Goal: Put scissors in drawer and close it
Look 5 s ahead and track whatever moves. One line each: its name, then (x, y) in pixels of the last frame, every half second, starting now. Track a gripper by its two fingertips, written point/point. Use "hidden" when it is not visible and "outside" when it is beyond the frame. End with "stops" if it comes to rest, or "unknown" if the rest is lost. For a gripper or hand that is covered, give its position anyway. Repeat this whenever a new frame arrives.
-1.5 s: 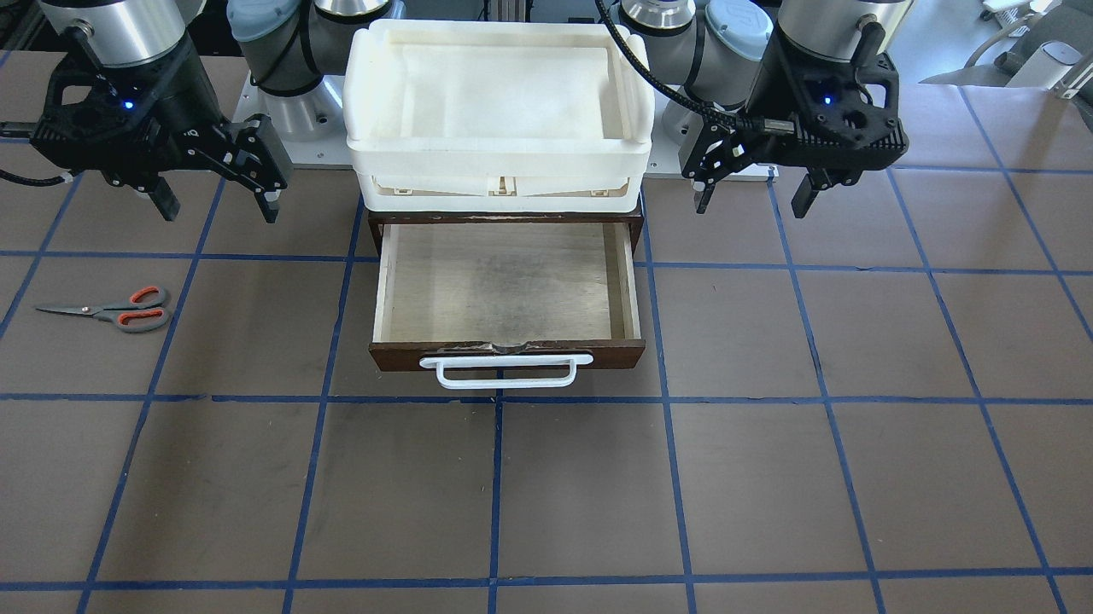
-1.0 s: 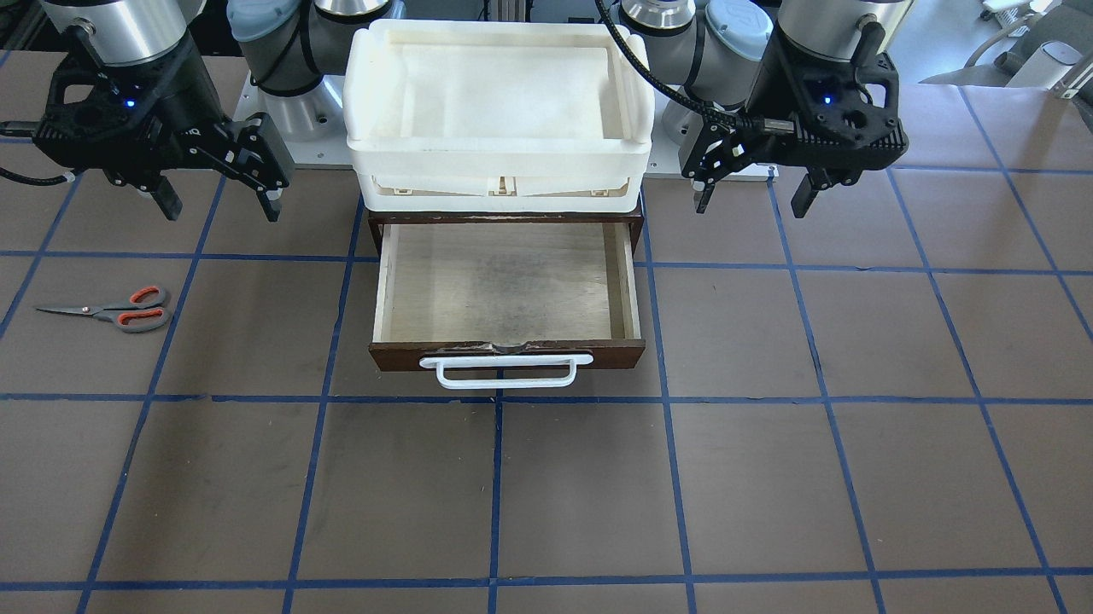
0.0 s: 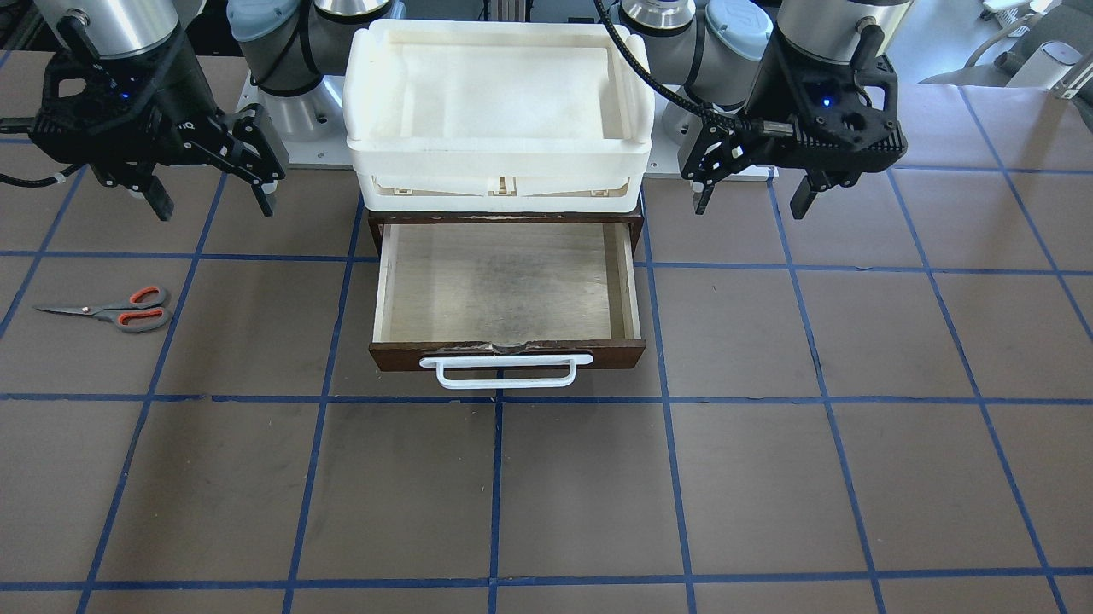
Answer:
robot's right gripper: (266, 211)/(172, 214) (181, 209)/(81, 227) (75, 195)/outside (64, 203)/(4, 251) (91, 243)/(48, 290) (106, 265)/(70, 310) (110, 269)/(80, 315) (112, 277)/(86, 324) (116, 290)/(91, 335) stops

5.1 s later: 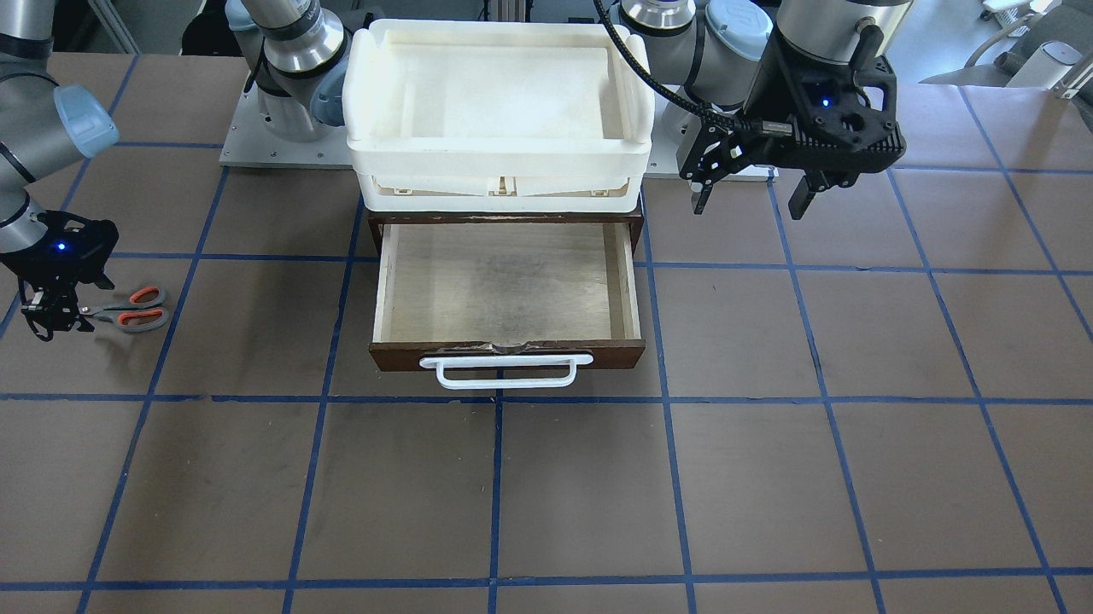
orange-and-grey scissors: (113, 310) (113, 310) (113, 310) (113, 310) (113, 309) (113, 308) (112, 307) (109, 307) (97, 304) (64, 295) (41, 285)
robot's right gripper: (109, 291)/(88, 330) (111, 292)/(93, 330) (117, 292)/(100, 328) (115, 294)/(99, 326) (112, 299)/(100, 324) (115, 299)/(104, 322) (115, 299)/(104, 321) (112, 302)/(104, 318) (100, 299)/(92, 316) (58, 293)/(48, 311) (24, 280)/(12, 300)

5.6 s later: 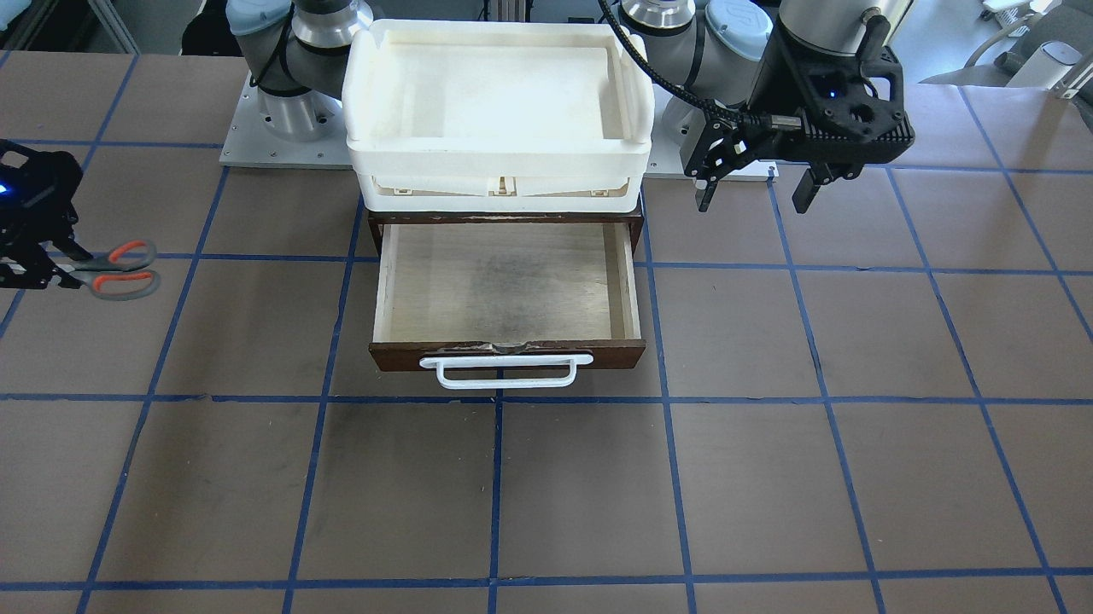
orange-and-grey scissors: (96, 269) (210, 266) (325, 262) (426, 263) (472, 269) (498, 276) (513, 280) (516, 285) (519, 294) stops
robot's right gripper: (82, 262)/(71, 284) (180, 256)/(171, 278) (305, 251)/(297, 273) (420, 254)/(415, 275) (477, 263)/(474, 283) (499, 272)/(496, 292) (506, 273)/(503, 293) (514, 268)/(512, 288) (519, 256)/(512, 293) (524, 261)/(514, 303) (513, 258)/(477, 304)

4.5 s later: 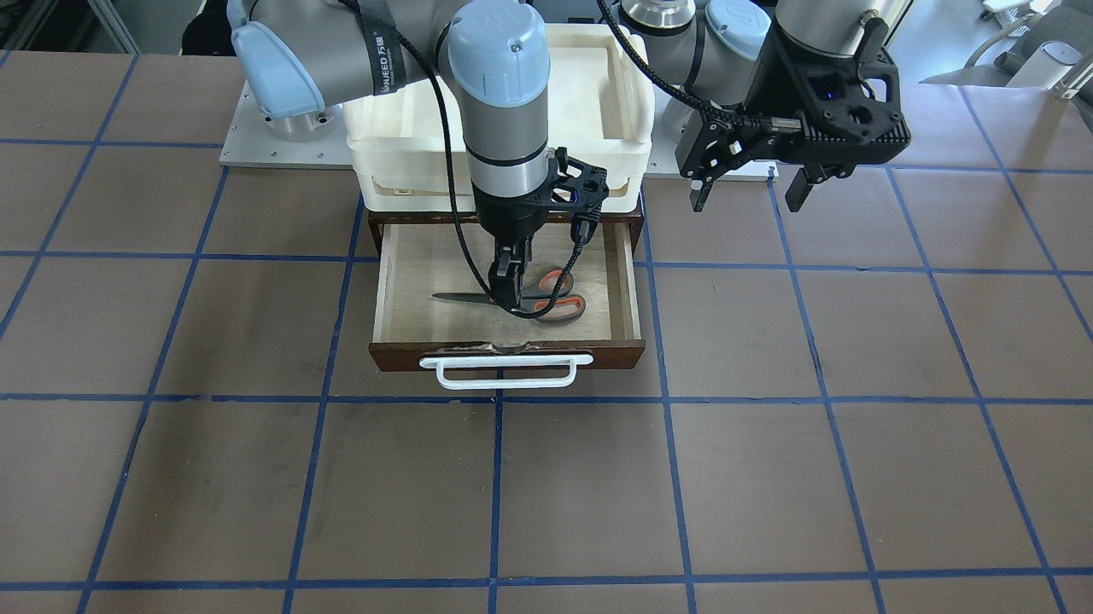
robot's left gripper: (791, 201)/(702, 202) (790, 210)/(702, 210) (780, 241)/(688, 238) (758, 304)/(664, 299) (703, 374)/(609, 365) (659, 417)/(569, 405) (619, 453)/(536, 443) (603, 454)/(529, 448) (588, 439)/(516, 434) (584, 406)/(514, 401) (584, 396)/(513, 391)
robot's right gripper: (524, 261)/(514, 303) (511, 258)/(474, 304) (491, 218)/(424, 258) (482, 189)/(403, 211) (452, 195)/(369, 208) (352, 229)/(264, 229) (327, 218)/(239, 216) (329, 200)/(241, 202) stops

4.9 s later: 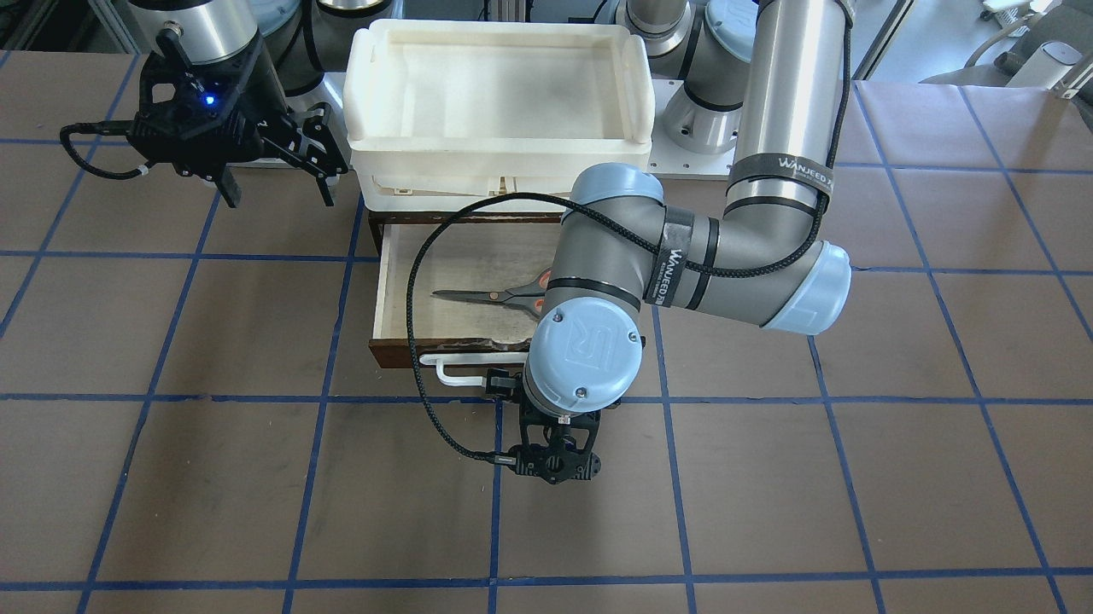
orange-and-grey scissors: (519, 295) (520, 284) (521, 273) (521, 258) (521, 246) (521, 240) hidden hidden hidden hidden hidden
wooden drawer with white handle: (506, 295) (507, 286) (509, 277) (509, 263) (508, 254) (507, 248) (507, 243) (507, 237) (507, 232) (507, 225) (506, 219)
robot's left gripper: (583, 398)/(513, 393) (587, 384)/(516, 379) (592, 369)/(521, 364) (595, 353)/(525, 349) (599, 323)/(530, 320) (605, 300)/(537, 302) (609, 285)/(542, 290) (611, 274)/(545, 278) (611, 259)/(545, 263) (612, 244)/(547, 250) (613, 236)/(549, 241)
robot's right gripper: (329, 201)/(241, 202) (325, 202)/(237, 203) (318, 210)/(227, 210) (306, 224)/(214, 225) (296, 224)/(202, 222) stops

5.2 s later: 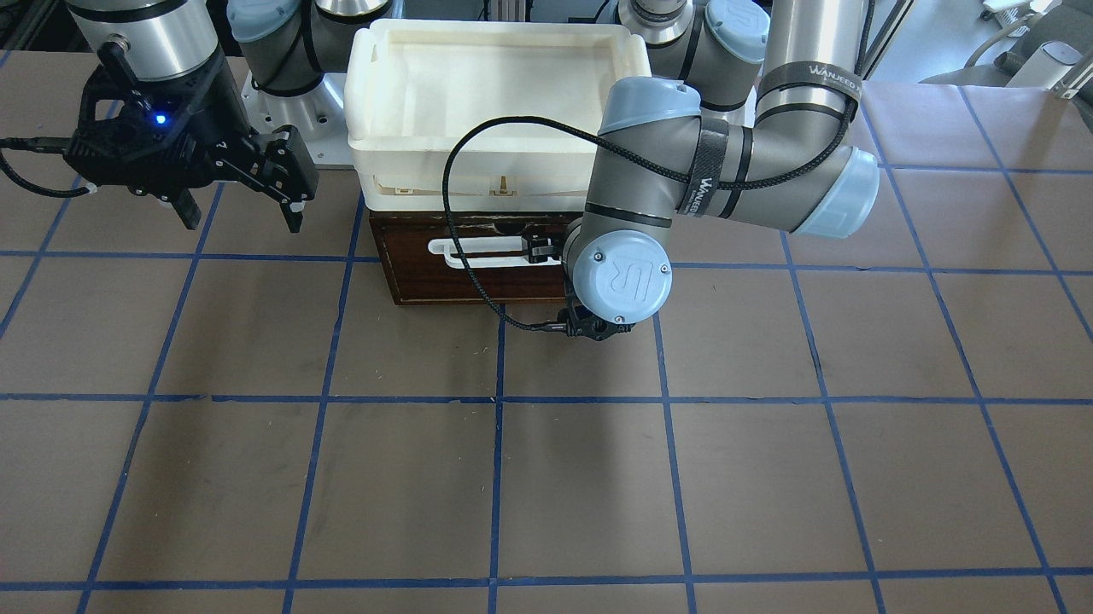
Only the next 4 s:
robot's left gripper: (614, 232)/(549, 238) (613, 223)/(549, 229) (626, 241)/(560, 247) (674, 249)/(602, 255) (761, 248)/(679, 257) (771, 215)/(686, 219) (765, 219)/(679, 219) (766, 219)/(680, 218) (770, 211)/(681, 206)

